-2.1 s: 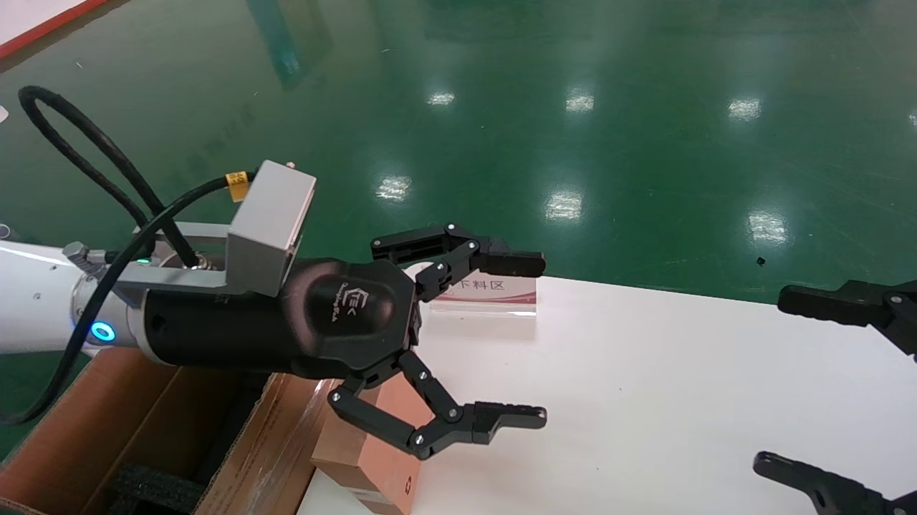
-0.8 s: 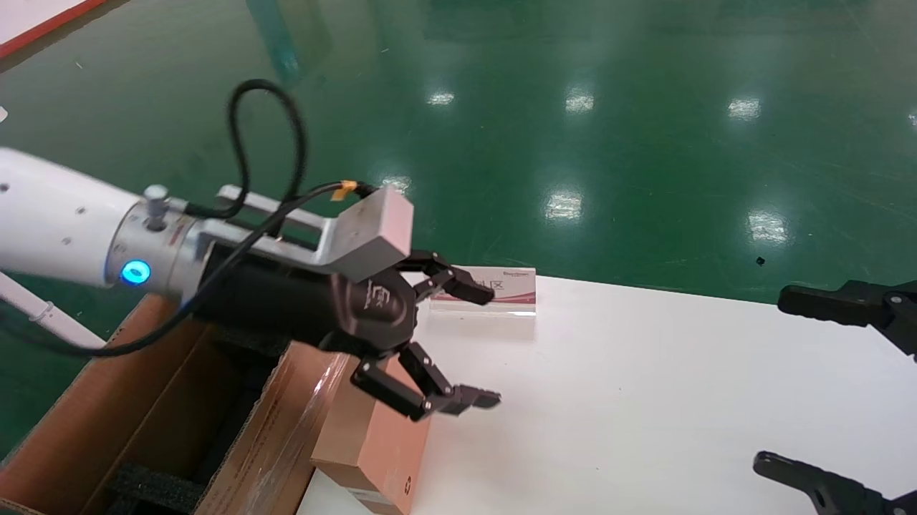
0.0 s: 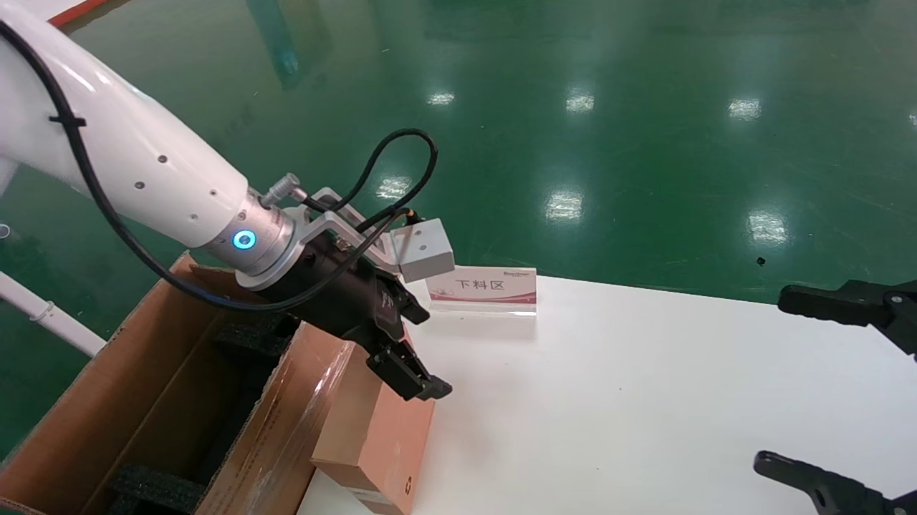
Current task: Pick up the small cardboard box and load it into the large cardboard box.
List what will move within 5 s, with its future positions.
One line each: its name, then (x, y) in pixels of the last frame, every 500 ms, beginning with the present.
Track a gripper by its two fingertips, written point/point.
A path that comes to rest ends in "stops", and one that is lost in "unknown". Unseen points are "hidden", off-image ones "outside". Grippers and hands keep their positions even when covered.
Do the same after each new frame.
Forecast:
robot's left gripper: (460, 373)/(447, 308) (436, 344)/(417, 285) (434, 344)/(412, 287) (432, 341)/(409, 285) (421, 354)/(396, 298) (414, 386)/(384, 329) (402, 413)/(369, 355) (398, 428)/(365, 373) (397, 433)/(365, 379) (397, 431)/(365, 379) (395, 426)/(371, 386)

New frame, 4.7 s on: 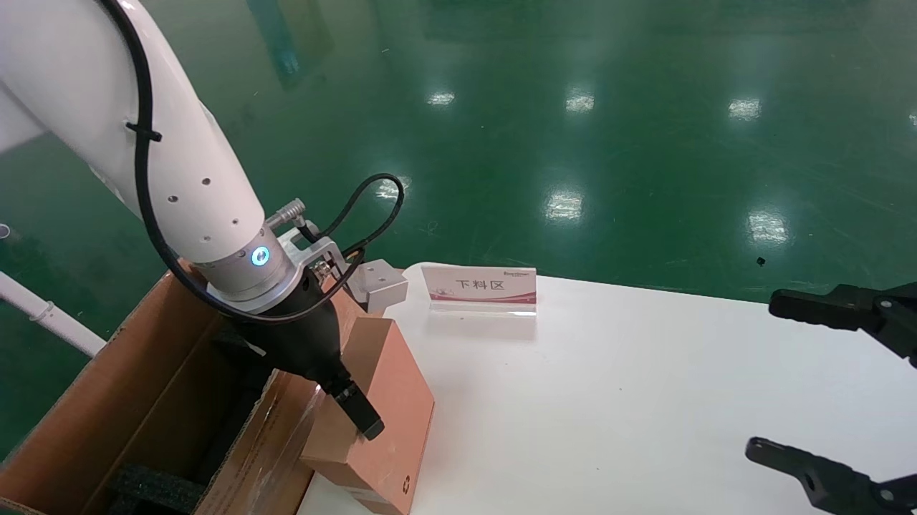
small cardboard box: (371, 421) (371, 425) (372, 328) (301, 187) (199, 243) (115, 336) (120, 371) (121, 397) (112, 386) (113, 380) (114, 375)
robot's left gripper: (396, 430)/(367, 381) (394, 422)/(375, 390) (391, 326)/(381, 310) (315, 170)/(301, 153) (179, 226)/(167, 210) (140, 315)/(128, 302) (153, 351)/(142, 340) (143, 367)/(131, 358) (139, 358)/(127, 349) (141, 354)/(129, 345) (140, 349)/(128, 340)
robot's right gripper: outside outside (891, 484)/(896, 440) (890, 466)/(892, 456) (890, 468)/(892, 453) (893, 495)/(900, 432) outside outside stops

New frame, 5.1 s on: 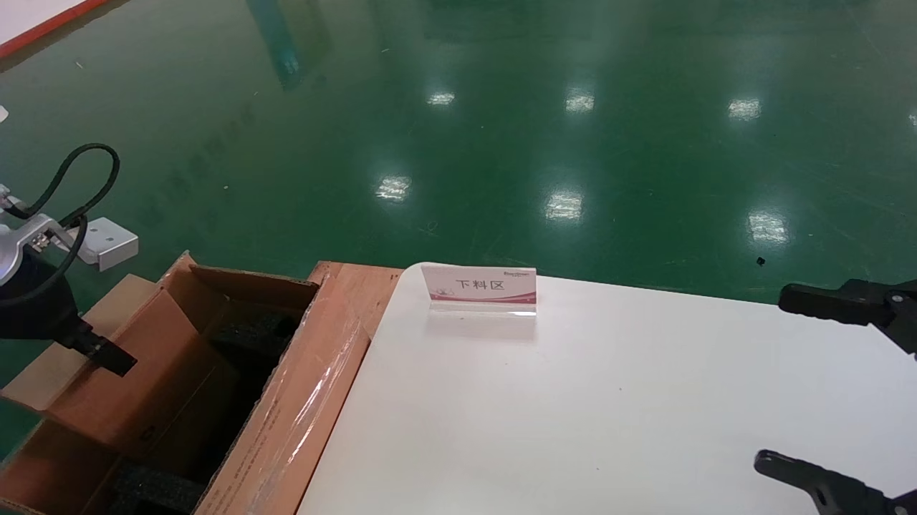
small cardboard box: (115, 373) (118, 375) (120, 383) (122, 392) (143, 402) (176, 415) (209, 428) stops
robot's left gripper: (139, 349)/(127, 339) (137, 350)/(125, 341) (138, 362)/(126, 353) (136, 374)/(124, 366) (136, 379)/(124, 371) (138, 382)/(117, 369) (146, 382)/(109, 356) (216, 315)/(180, 274) (299, 263)/(266, 217) (389, 301)/(365, 250) (488, 370)/(473, 304)

